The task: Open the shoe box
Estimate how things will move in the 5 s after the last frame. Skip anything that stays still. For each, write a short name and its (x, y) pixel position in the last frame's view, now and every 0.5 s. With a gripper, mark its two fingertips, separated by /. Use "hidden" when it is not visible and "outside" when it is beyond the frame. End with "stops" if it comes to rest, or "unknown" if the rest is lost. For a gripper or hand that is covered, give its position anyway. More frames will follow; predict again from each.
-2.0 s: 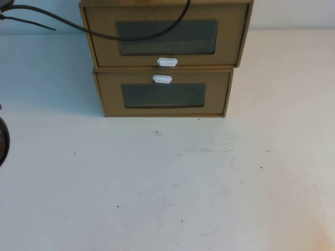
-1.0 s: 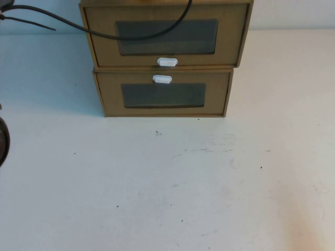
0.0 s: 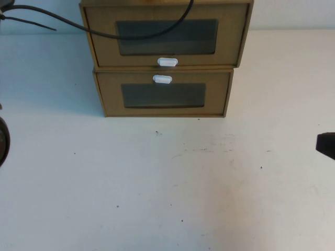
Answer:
brown cardboard shoe box: (166, 33) (167, 34) (167, 34) (168, 36) (169, 37) (169, 37) (169, 37) (169, 37) (169, 37) (169, 37) (171, 44)
brown cardboard shoe box: (163, 92) (164, 93) (164, 94) (165, 97) (166, 98) (166, 98) (166, 98) (166, 98) (166, 98) (166, 98) (167, 107)
right gripper: (317, 148)/(318, 136) (256, 133)/(263, 119) (196, 117)/(208, 102) (166, 105)/(178, 92) (163, 92)/(173, 82) (166, 77)/(174, 68) (166, 75)/(173, 67) (165, 72)/(172, 66) (165, 72)/(171, 67) (165, 71)/(171, 67) (167, 88)/(172, 84)

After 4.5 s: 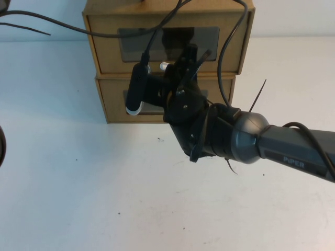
brown cardboard shoe box: (169, 37) (171, 44) (172, 50) (173, 53) (174, 56) (174, 59) (174, 65) (174, 71) (174, 81) (173, 95) (175, 104)
brown cardboard shoe box: (166, 98) (167, 107) (167, 117) (168, 121) (169, 126) (170, 130) (170, 130) (170, 130) (170, 130) hidden hidden
left gripper: outside outside outside outside outside (143, 8)/(141, 14) (146, 10)/(144, 16) (149, 13)/(146, 18) stops
right gripper: (165, 71)/(171, 67) (167, 88)/(172, 84) (168, 106)/(174, 100) (169, 110)/(175, 105) (170, 114)/(176, 109) (170, 120)/(176, 115) (169, 132)/(175, 127) (167, 144)/(174, 140) (167, 162)/(174, 157) (168, 187)/(176, 182) (171, 201)/(178, 197)

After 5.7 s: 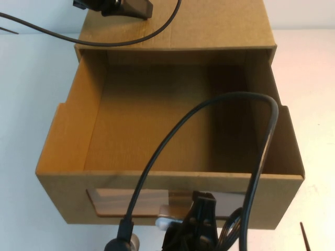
left gripper: (150, 15)/(147, 20) (150, 14)/(147, 19) (150, 13)/(147, 18) outside outside outside outside (4, 202)/(13, 204) (10, 211)/(18, 213) stops
right gripper: (169, 228)/(176, 223) (170, 238)/(177, 223) (191, 224)/(205, 209) (272, 165)/(293, 144) outside outside outside outside outside outside outside

